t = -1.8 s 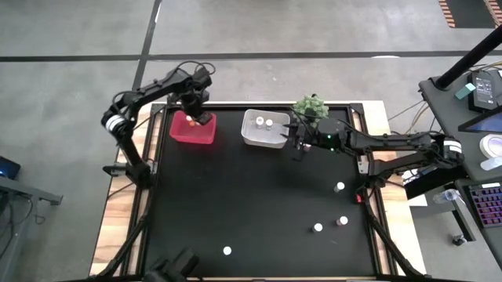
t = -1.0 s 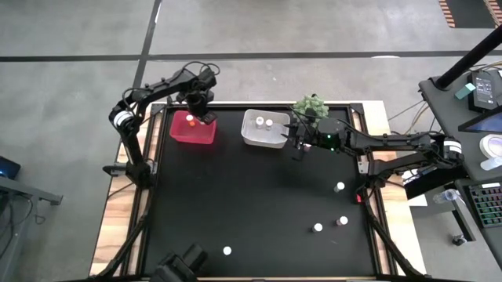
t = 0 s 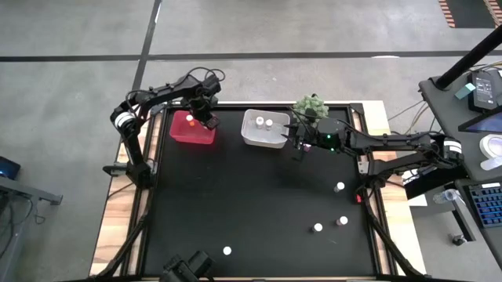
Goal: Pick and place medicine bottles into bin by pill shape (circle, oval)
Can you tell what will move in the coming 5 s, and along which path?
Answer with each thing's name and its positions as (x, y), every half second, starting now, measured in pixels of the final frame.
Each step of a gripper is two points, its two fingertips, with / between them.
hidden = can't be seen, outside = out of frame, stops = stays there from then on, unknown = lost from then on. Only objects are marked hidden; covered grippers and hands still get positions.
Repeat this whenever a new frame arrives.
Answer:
left gripper: (203, 119)/(209, 124) (203, 117)/(211, 124) (209, 120)/(216, 128) (228, 136)/(228, 148) (224, 144)/(224, 156) (224, 144)/(224, 156) (224, 144)/(224, 156) (226, 146)/(226, 158) (222, 145)/(223, 157) (218, 142)/(219, 154) (212, 136)/(213, 147)
right gripper: (283, 125)/(280, 134) (283, 126)/(280, 134) (285, 128)/(281, 137) (293, 138)/(290, 146) (303, 140)/(300, 149) (307, 140)/(304, 150) (309, 142)/(306, 149) (309, 142)/(306, 148) (300, 134)/(297, 140) (290, 127)/(286, 133) (278, 124)/(274, 129)

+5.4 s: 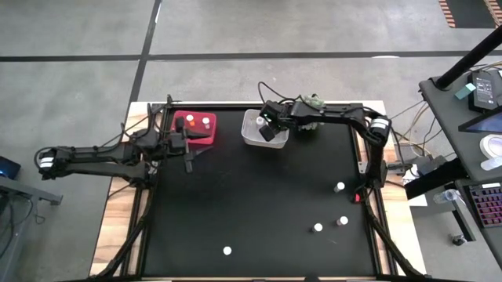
left gripper: (211, 136)/(213, 147) (211, 136)/(213, 147) (211, 136)/(213, 147) (211, 136)/(213, 147) (212, 136)/(213, 147) (212, 136)/(213, 147) (212, 136)/(213, 147) (212, 136)/(213, 147) (212, 136)/(214, 148) (219, 143)/(219, 155) (230, 165)/(229, 175)
right gripper: (278, 123)/(273, 128) (278, 123)/(273, 128) (278, 123)/(273, 127) (278, 121)/(273, 126) (279, 121)/(273, 126) (279, 121)/(272, 127) (280, 120)/(272, 128) (281, 122)/(273, 130) (281, 145)/(277, 154) (280, 155)/(278, 166) (287, 150)/(284, 161)

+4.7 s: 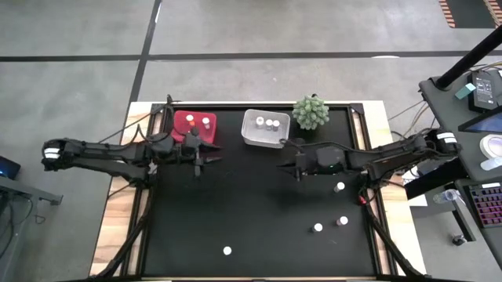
left gripper: (223, 148)/(223, 159) (233, 180)/(230, 191) (233, 226)/(224, 233) (232, 242)/(221, 249) (232, 245)/(222, 250) (232, 247)/(222, 252) (231, 248)/(223, 253) (231, 248)/(224, 253) (221, 222)/(217, 226) (206, 178)/(205, 182) (190, 133)/(194, 138)
right gripper: (278, 155)/(276, 166) (290, 148)/(288, 159) (295, 147)/(293, 158) (299, 149)/(297, 160) (297, 149)/(297, 158) stops

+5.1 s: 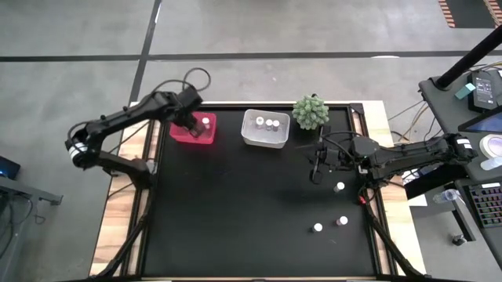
left gripper: (187, 125)/(191, 129) (184, 123)/(189, 128) (181, 122)/(186, 127) (179, 120)/(186, 125) (179, 118)/(187, 124) (179, 115)/(187, 123) (195, 113)/(198, 122) (209, 110)/(208, 120) (212, 106)/(212, 116) (215, 103)/(217, 112) (219, 103)/(221, 112)
right gripper: (295, 147)/(298, 156) (295, 147)/(298, 156) (294, 147)/(298, 156) (294, 147)/(298, 156) (294, 147)/(298, 156) (293, 147)/(298, 156) (299, 130)/(299, 138) (304, 120)/(301, 129) (312, 139)/(311, 148) (319, 158)/(320, 168) (326, 175)/(328, 185)

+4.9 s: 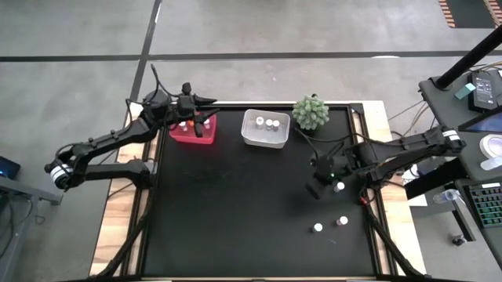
left gripper: (218, 100)/(220, 109) (223, 112)/(224, 122) (228, 124)/(228, 136) (229, 127)/(228, 139) (228, 127)/(228, 139) (228, 127)/(227, 139) (229, 128)/(227, 139) (229, 129)/(227, 140) (229, 131)/(227, 142) (227, 135)/(225, 145) (222, 137)/(220, 147)
right gripper: (325, 174)/(327, 184) (330, 177)/(334, 187) (336, 180)/(341, 190) (337, 181)/(342, 191) (337, 181)/(341, 191) (337, 181)/(341, 191) (338, 183)/(341, 190) (338, 183)/(340, 190) (338, 182)/(340, 188) (328, 169)/(329, 175) (309, 152)/(307, 158)

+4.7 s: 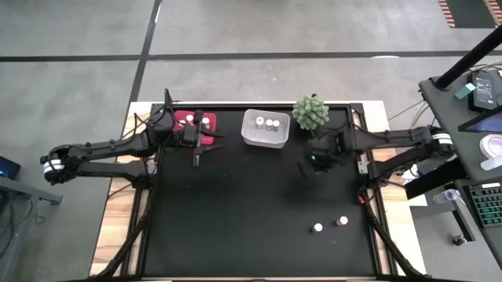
left gripper: (225, 136)/(224, 146) (220, 137)/(218, 147) (214, 138)/(212, 148) (212, 138)/(211, 149) (212, 138)/(211, 149) (212, 138)/(212, 149) (213, 138)/(212, 149) (213, 138)/(212, 149) (213, 139)/(212, 149) (222, 124)/(222, 135) (232, 117)/(232, 127)
right gripper: (322, 161)/(322, 168) (300, 146)/(298, 152) (278, 131)/(275, 136) (270, 126)/(265, 131) (271, 128)/(266, 133) (271, 130)/(266, 135) (271, 131)/(266, 136) (273, 130)/(265, 136) (276, 128)/(267, 135) (289, 126)/(283, 134) (299, 130)/(293, 138)

